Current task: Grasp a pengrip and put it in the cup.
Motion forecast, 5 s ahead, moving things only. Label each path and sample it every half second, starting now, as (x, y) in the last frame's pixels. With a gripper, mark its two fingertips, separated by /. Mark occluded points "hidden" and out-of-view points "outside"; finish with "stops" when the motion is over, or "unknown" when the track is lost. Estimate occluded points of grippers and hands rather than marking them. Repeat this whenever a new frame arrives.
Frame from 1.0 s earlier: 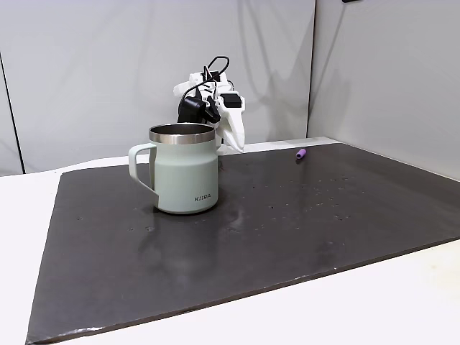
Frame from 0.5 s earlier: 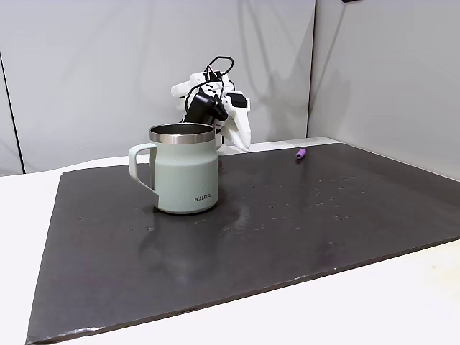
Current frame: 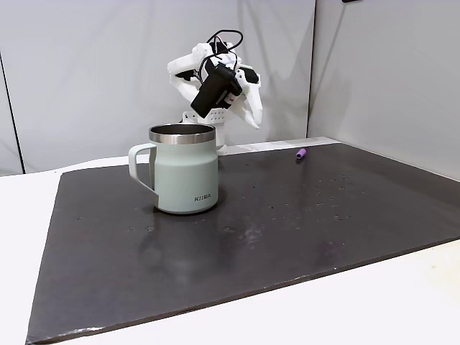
purple pen grip: (301, 153) (301, 153) (301, 153) (301, 153) (301, 153) (301, 153) (299, 152) (292, 141) (252, 111) (198, 100) (194, 113)
white robot gripper: (257, 129)/(259, 126) (278, 128)/(282, 126) (286, 141)/(290, 139) (289, 148)/(296, 148) (293, 149)/(313, 150) (291, 152)/(311, 154) (291, 153)/(304, 154) (288, 144)/(296, 143) (248, 114)/(256, 112) (191, 101)/(200, 99) (185, 108)/(200, 104)

